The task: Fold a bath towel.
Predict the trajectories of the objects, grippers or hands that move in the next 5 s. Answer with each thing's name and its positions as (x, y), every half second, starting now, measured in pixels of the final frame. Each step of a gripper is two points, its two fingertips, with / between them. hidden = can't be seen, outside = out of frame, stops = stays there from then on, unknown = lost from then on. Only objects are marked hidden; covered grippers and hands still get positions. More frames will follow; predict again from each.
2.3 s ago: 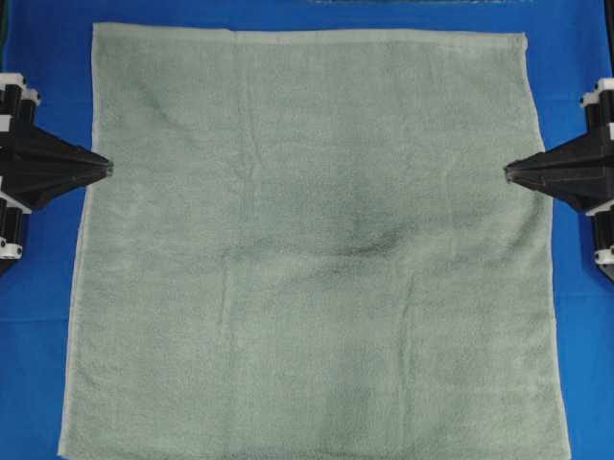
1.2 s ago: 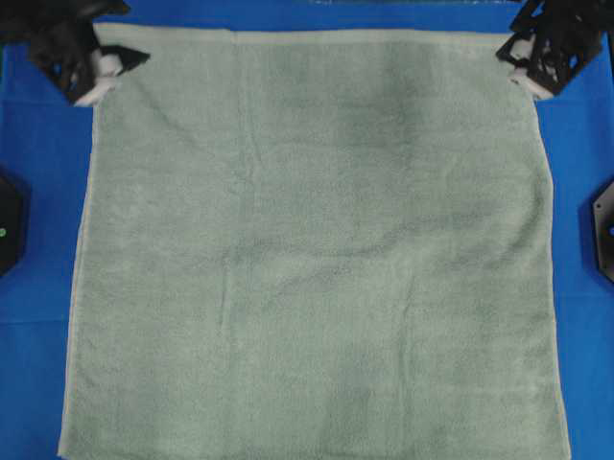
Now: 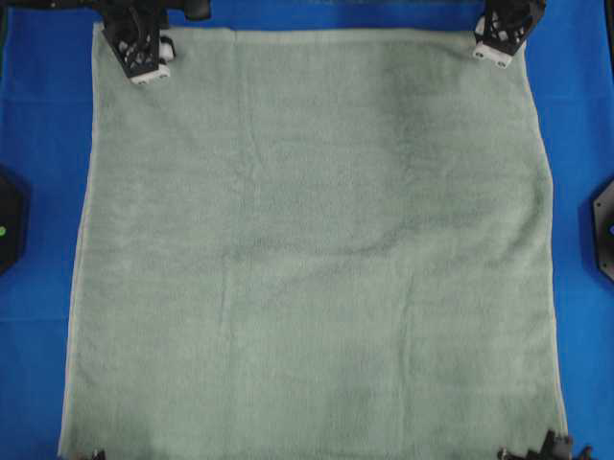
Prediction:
pale green bath towel: (315, 247) (315, 242) (315, 238) (315, 277) (313, 313) (310, 339) (309, 344) stops
robot's left gripper: (166, 26)/(173, 59) (167, 49)/(169, 56) (155, 10)/(157, 18) (138, 134)/(139, 142) (126, 300)/(126, 309) (121, 409)/(119, 418) (127, 425)/(125, 434) (174, 413)/outside (149, 310)/(140, 373) (124, 234)/(126, 292) (117, 205)/(125, 255)
robot's right gripper: (475, 51)/(485, 26) (474, 56)/(481, 40) (480, 14)/outside (480, 142)/(487, 124) (490, 329)/(495, 309) outside/(510, 447) outside outside/(550, 401) (520, 372)/(541, 314) (511, 274)/(535, 223) (493, 268)/(516, 223)

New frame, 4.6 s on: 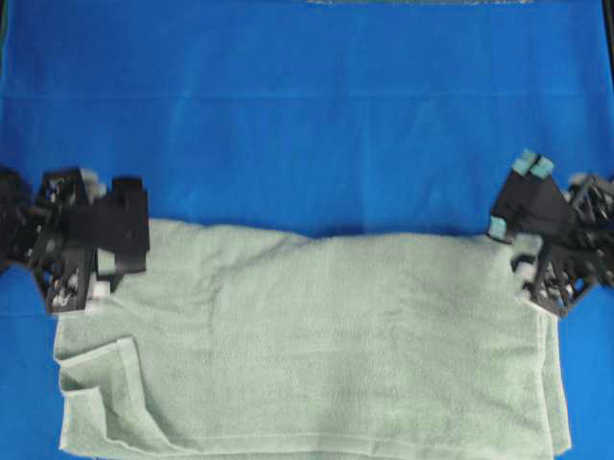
pale green bath towel: (309, 344) (309, 344) (307, 340) (307, 295) (318, 246) (335, 212) (386, 222) (423, 252) (351, 249) (310, 237) (309, 236)
robot's left gripper: (121, 224)/(123, 280) (119, 206)/(128, 255) (119, 224)/(121, 236) (93, 204)/(97, 219) (85, 247)/(88, 263) (181, 392)/(180, 412) (236, 428)/(235, 450) outside (142, 351)/(145, 366) (105, 294)/(109, 306) (95, 262)/(112, 318)
robot's right gripper: (505, 269)/(529, 218) (492, 268)/(514, 224) (496, 256)/(507, 235) (515, 210)/(530, 185) (532, 97)/(554, 70) outside outside (595, 21)/outside (436, 8)/outside (372, 2)/outside (393, 12)/outside

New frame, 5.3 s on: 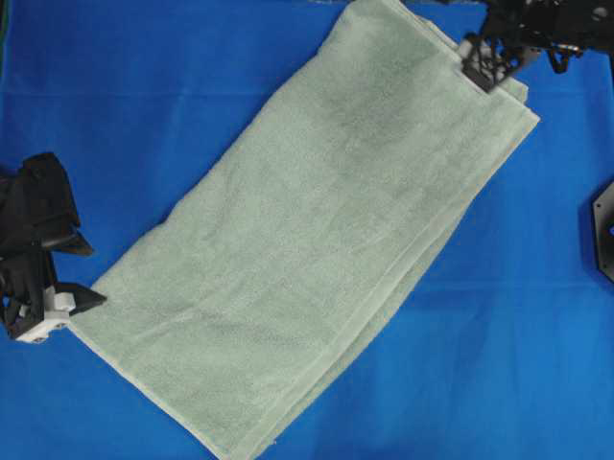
pale green bath towel: (309, 236) (309, 236) (309, 236) (310, 234) (300, 241) (273, 261) (261, 271) stops
robot's left gripper: (90, 247)/(106, 305) (92, 242)/(107, 299) (94, 243)/(109, 300) (95, 244)/(110, 301) (97, 244)/(112, 302) (100, 247)/(114, 305) (101, 247)/(114, 305) (108, 247)/(113, 310) (131, 336)/(87, 397) (184, 365)/(146, 420) (201, 360)/(173, 404)
robot's right gripper: (459, 51)/(498, 0) (458, 77)/(493, 31) (457, 84)/(489, 44) (469, 80)/(485, 63) (437, 103)/(453, 83) (329, 249)/(340, 224) (312, 262)/(323, 238) (304, 279)/(329, 221) (351, 232)/(380, 176) (373, 211)/(404, 157) (391, 207)/(422, 153)

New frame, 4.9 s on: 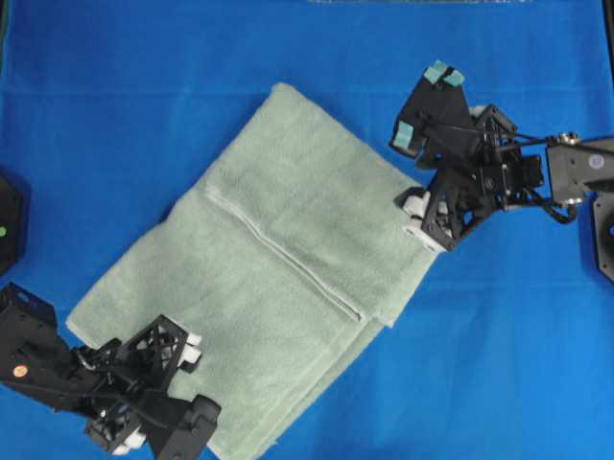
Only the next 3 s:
pale green bath towel: (261, 271) (261, 271) (267, 260) (306, 226) (323, 212) stops
robot's left gripper: (200, 360)/(168, 409) (195, 375)/(186, 388) (193, 319)/(184, 333) (338, 196)/(326, 208) (369, 162)/(360, 174) (395, 120)/(363, 168) (307, 127)/(291, 197)
robot's right gripper: (387, 207)/(418, 153) (406, 206)/(437, 152) (455, 197)/(487, 143) (482, 189)/(514, 135) (479, 187)/(511, 132) (476, 186)/(507, 131) (477, 165)/(504, 101)

